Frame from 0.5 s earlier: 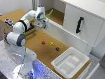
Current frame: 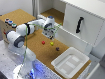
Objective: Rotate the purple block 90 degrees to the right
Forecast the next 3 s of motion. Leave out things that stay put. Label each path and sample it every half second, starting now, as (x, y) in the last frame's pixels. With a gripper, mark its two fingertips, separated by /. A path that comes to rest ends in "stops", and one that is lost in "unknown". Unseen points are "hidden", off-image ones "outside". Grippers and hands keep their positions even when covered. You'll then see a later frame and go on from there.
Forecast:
white robot gripper: (49, 38)/(53, 40) (51, 41)/(55, 43) (53, 43)/(57, 45) (55, 47)/(59, 49) (56, 48)/(59, 51) (57, 48)/(59, 50) (57, 48)/(59, 49)

